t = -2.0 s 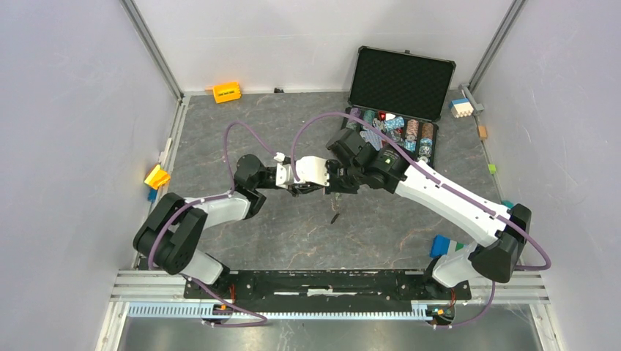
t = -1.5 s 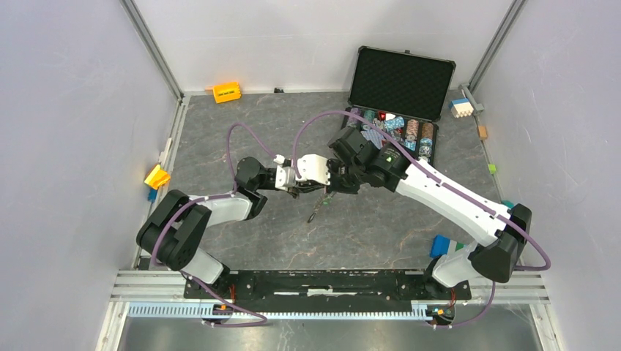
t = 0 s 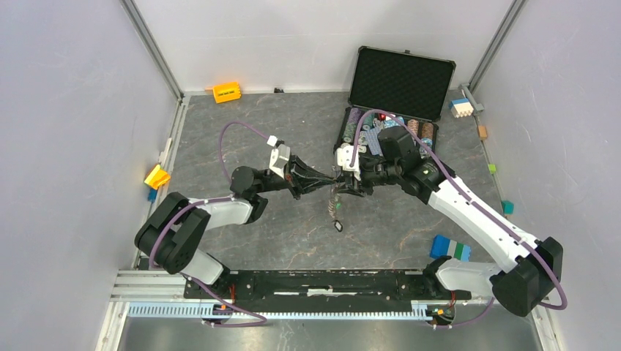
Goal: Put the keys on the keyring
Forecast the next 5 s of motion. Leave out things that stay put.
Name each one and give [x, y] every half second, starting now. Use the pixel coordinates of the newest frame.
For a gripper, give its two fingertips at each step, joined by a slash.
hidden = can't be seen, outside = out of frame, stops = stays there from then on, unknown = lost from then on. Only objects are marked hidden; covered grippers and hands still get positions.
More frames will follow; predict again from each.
key with black tag: [338, 225] [333, 229] [320, 224] [320, 217] [319, 216] [323, 217] [329, 220] [335, 223] [323, 221] stops
key with green tag: [337, 205] hidden hidden hidden hidden hidden hidden [344, 191] [337, 191] [335, 193] [336, 196]
robot's right gripper: [336, 190]/[336, 181] [338, 189]/[337, 187] [335, 190]/[335, 188] [339, 196]/[339, 187] [338, 189]/[338, 185] [337, 186]/[337, 184] [340, 182]/[340, 182] [347, 179]/[347, 179] [349, 190]/[349, 182] [341, 194]/[341, 186] [340, 193]/[340, 187]

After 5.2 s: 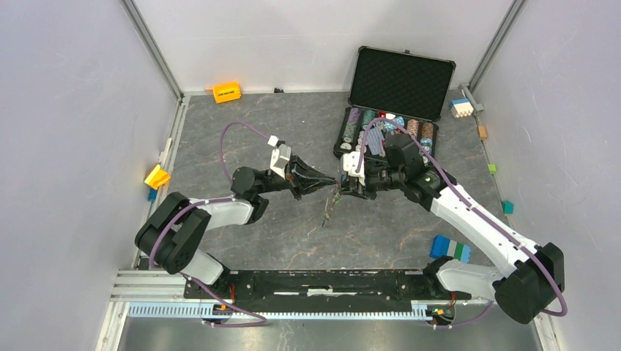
large metal keyring: [335, 193] [336, 193] [335, 194] [335, 194] [336, 195] [336, 195] [337, 195] [338, 192] [341, 190] [316, 185] [314, 191]
key with black tag: [324, 222] [330, 228] [323, 223] [326, 225] [329, 226] [328, 227] [328, 228] [328, 226] [336, 226] [326, 211] [318, 197]
key with blue tag: [343, 178] [342, 178] [344, 180] [345, 180] [345, 179] hidden hidden hidden hidden [291, 183] [307, 201]
robot's left gripper: [336, 180]/[336, 180] [336, 181]/[336, 181] [336, 181]/[336, 181] [336, 181]/[336, 181] [336, 181]/[336, 181] [337, 181]/[337, 181] [337, 183]/[337, 183] [337, 184]/[337, 184] [337, 183]/[337, 183] [297, 144]/[303, 164] [249, 129]/[263, 145]
robot's right gripper: [339, 191]/[340, 187] [341, 188]/[341, 184] [342, 193]/[342, 187] [344, 201]/[344, 189] [341, 197]/[341, 187] [340, 192]/[340, 190] [345, 182]/[345, 182] [347, 186]/[347, 186] [346, 178]/[346, 178] [325, 166]/[325, 166] [329, 185]/[329, 185]

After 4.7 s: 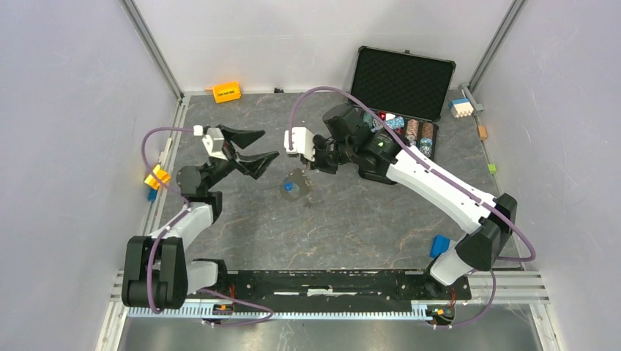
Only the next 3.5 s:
large metal keyring: [297, 184] [330, 198] [360, 210] stops
key with black tag: [310, 202] [325, 192] [339, 183] stops
key with blue tag: [288, 186] [324, 214] [356, 239] [359, 239] [362, 241] stops
robot's left gripper: [266, 132]/[278, 151] [250, 131]/[263, 145] [252, 135]/[265, 149] [252, 133]/[265, 147] [251, 133]/[265, 149] [245, 138]/[262, 152] [218, 140]/[243, 148] [210, 149]/[237, 156]
robot's right gripper: [308, 163]/[308, 163] [356, 209]/[356, 209] [376, 216]/[376, 216] [387, 222]/[387, 222] [392, 228]/[392, 211] [399, 212]/[409, 185] [400, 171]/[426, 152] [397, 172]/[426, 157]

